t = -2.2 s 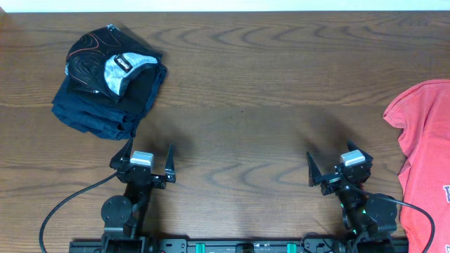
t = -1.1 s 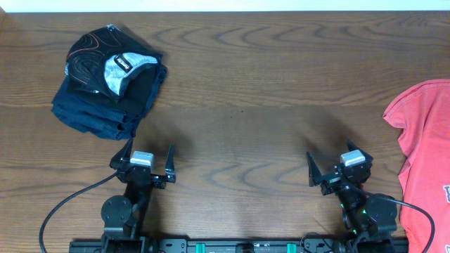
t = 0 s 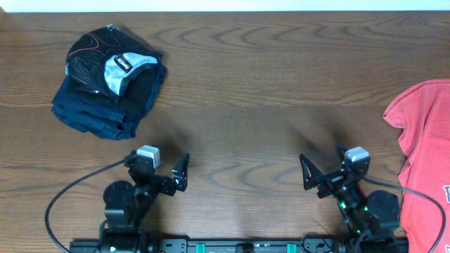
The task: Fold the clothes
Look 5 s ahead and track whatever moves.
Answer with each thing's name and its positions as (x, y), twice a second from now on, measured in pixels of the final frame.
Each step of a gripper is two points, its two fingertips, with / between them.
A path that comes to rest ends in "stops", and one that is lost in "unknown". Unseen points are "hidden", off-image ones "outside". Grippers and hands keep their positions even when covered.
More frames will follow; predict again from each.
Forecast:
red soccer T-shirt: (427, 162) (427, 162) (427, 162) (427, 162) (427, 162) (427, 162) (427, 162) (427, 162) (427, 162) (416, 156) (392, 156)
robot's left gripper: (156, 146)/(188, 154) (149, 132)/(183, 132) (147, 109)/(182, 110) (147, 110)/(182, 112) (147, 110)/(183, 112) (147, 109)/(183, 111) (148, 113)/(183, 115) (148, 113)/(183, 115) (148, 113)/(183, 115) (148, 113)/(183, 115) (153, 114)/(188, 116)
robot's right gripper: (301, 155)/(332, 144) (303, 118)/(336, 121) (358, 95)/(388, 108) (378, 108)/(399, 120) (386, 118)/(386, 118) (374, 72)/(374, 72) (376, 93)/(389, 99) (378, 121)/(388, 127) (388, 121)/(388, 121) (360, 82)/(360, 82) (287, 85)/(290, 85)

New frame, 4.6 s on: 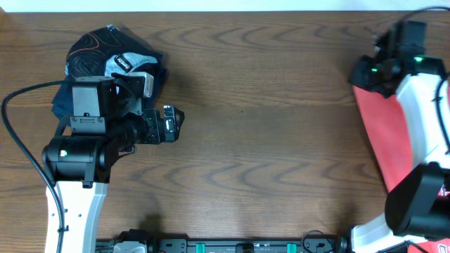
red soccer T-shirt: (411, 153) (388, 156) (380, 157) (380, 157) (380, 157) (380, 157) (380, 157) (365, 160) (356, 162) (348, 162) (341, 163)
robot's left gripper: (148, 113)/(183, 115) (156, 115)/(190, 117) (212, 116)/(241, 125) (250, 121)/(275, 132) (251, 108)/(278, 118) (257, 113)/(272, 114) (273, 120)/(283, 121) (253, 132)/(253, 132) (229, 129)/(229, 129) (222, 135)/(222, 135) (212, 129)/(212, 129)
robot's right gripper: (346, 76)/(346, 76) (283, 84)/(290, 85) (362, 79)/(372, 84) (387, 98)/(397, 105) (377, 99)/(387, 107) (390, 84)/(400, 93) (395, 81)/(405, 90) (398, 84)/(410, 95) (354, 87)/(368, 96) (357, 97)/(357, 97) (337, 98)/(349, 104)

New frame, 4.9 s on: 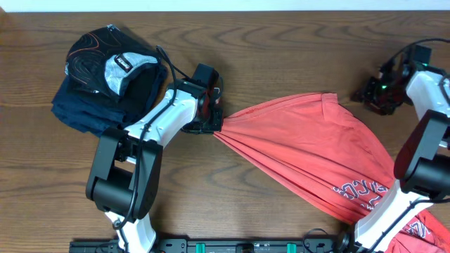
red soccer T-shirt: (342, 163) (338, 162) (333, 162) (333, 162) (333, 162) (333, 162) (333, 161) (332, 158) (332, 156) stops
robot's left gripper: (212, 129)/(212, 129) (208, 128)/(209, 128) (201, 126)/(202, 126) stops
robot's right gripper: (346, 97)/(359, 105) (333, 107)/(341, 109) (360, 94)/(360, 94) (321, 104)/(331, 107) (313, 106)/(326, 104) (307, 105)/(320, 103) (318, 111)/(319, 110) (355, 82)/(360, 82) (352, 85)/(370, 88) (340, 78)/(356, 78) (339, 78)/(353, 75)

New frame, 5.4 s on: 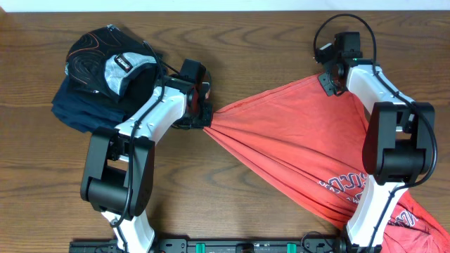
red soccer T-shirt: (330, 155) (330, 155) (330, 154) (330, 150) (319, 123) (278, 71) (255, 83) (243, 117) (262, 100) (264, 103) (264, 109)
robot's left gripper: (201, 124)/(202, 124) (201, 124)/(202, 124) (201, 124)/(202, 124) (201, 124)/(201, 124) (191, 91)/(191, 91) (92, 36)/(94, 36) (36, 31)/(39, 32) outside outside outside (23, 5)/(26, 6)
robot's right gripper: (327, 84)/(341, 77) (340, 82)/(344, 80) (357, 82)/(357, 82) (357, 69)/(357, 69) (414, 26)/(414, 26) outside outside outside outside outside outside

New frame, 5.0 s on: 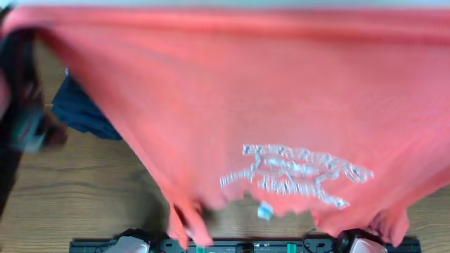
red soccer T-shirt: (264, 109) (293, 108) (296, 108) (298, 116) (298, 117) (298, 117) (298, 117) (300, 117) (286, 123) (285, 123) (293, 124)
robot's left gripper: outside outside outside (175, 17)/(183, 19) (164, 24)/(181, 29) (157, 52)/(176, 56) (205, 129)/(216, 132) (202, 153)/(203, 153) (153, 142)/(153, 142) (175, 126)/(181, 126) (213, 142)/(220, 143)
robot's right gripper: outside outside (420, 9)/(420, 9) (409, 15)/(446, 29) (419, 65)/(443, 78) (433, 51)/outside (406, 72)/(435, 85) (381, 89)/(407, 101) (367, 116)/(391, 129) (365, 109)/(370, 113) (358, 114)/(358, 114)

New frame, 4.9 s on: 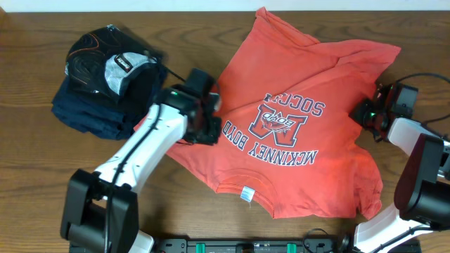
red soccer T-shirt: (285, 123) (328, 129) (329, 128) (330, 129) (335, 132) (340, 135) (340, 136) (333, 136) (307, 135) (295, 134) (295, 134)
robot's left gripper: (210, 139)/(217, 140) (214, 140)/(222, 141) (220, 142)/(222, 142) (182, 136)/(183, 136) (185, 117)/(203, 118) (188, 113)/(209, 116) (203, 107)/(218, 109) (247, 127)/(249, 127) (187, 111)/(187, 112) (195, 99)/(203, 101) (210, 122)/(217, 125)
robot's right gripper: (354, 111)/(354, 111) (407, 154)/(407, 155) (438, 123)/(442, 131) (385, 99)/(391, 105) (367, 95)/(369, 97) (414, 126)/(414, 126) outside (439, 90)/(443, 96) (434, 93)/(438, 99) (402, 105)/(411, 113) (422, 166)/(422, 166)

